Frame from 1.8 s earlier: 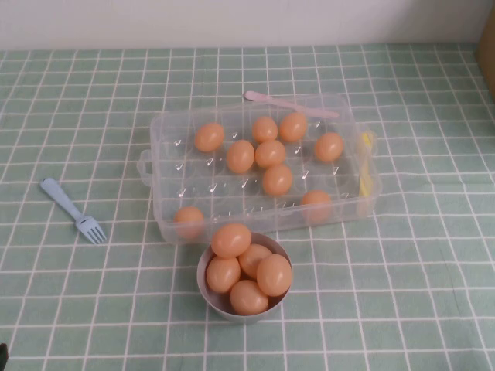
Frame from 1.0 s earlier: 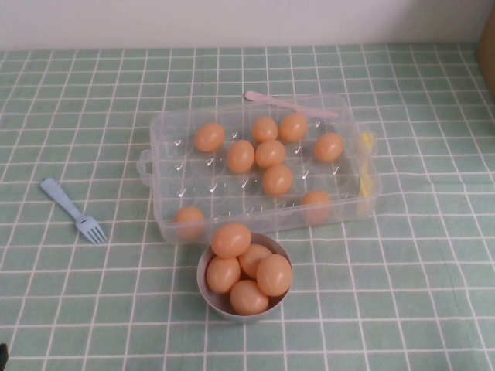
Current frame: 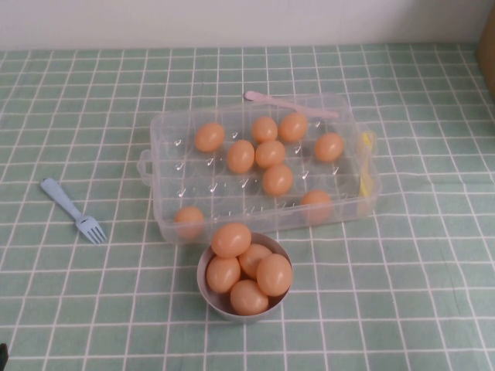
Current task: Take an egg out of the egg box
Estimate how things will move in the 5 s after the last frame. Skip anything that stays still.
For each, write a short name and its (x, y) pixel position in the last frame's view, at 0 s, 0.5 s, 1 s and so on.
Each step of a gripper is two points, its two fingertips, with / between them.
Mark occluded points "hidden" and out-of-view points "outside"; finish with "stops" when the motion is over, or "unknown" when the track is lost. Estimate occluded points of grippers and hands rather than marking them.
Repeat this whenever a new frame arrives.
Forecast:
robot's right gripper: outside outside (422, 245)/(422, 245) (321, 183)/(321, 183) (319, 172)/(322, 171) (303, 187)/(338, 183) (298, 197)/(333, 192) (300, 207)/(335, 201) (298, 205)/(332, 200) (299, 208)/(331, 202) (299, 213)/(331, 207)

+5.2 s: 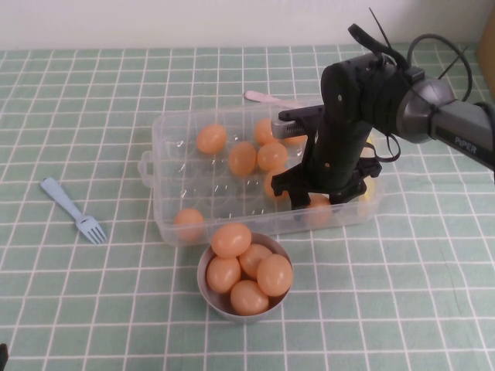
brown egg: (318, 210) (315, 203) (318, 131) (268, 267) (230, 294) (228, 291) stops
robot's right gripper: (298, 213)/(330, 207) (297, 204)/(325, 199) (295, 133)/(328, 124) (263, 278)/(294, 258) (220, 308)/(246, 282) (222, 306)/(246, 281) (223, 297)/(246, 271) (225, 293)/(248, 266) (227, 296)/(249, 270) stops

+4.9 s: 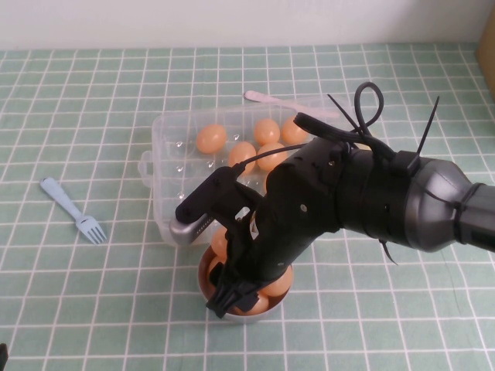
robot's right gripper: (226, 296)/(248, 269) (225, 297)/(249, 268) (226, 298)/(250, 269) (229, 290)/(253, 259) (302, 275)/(305, 270) (375, 304)/(375, 304) (383, 318)/(383, 318) outside outside outside outside

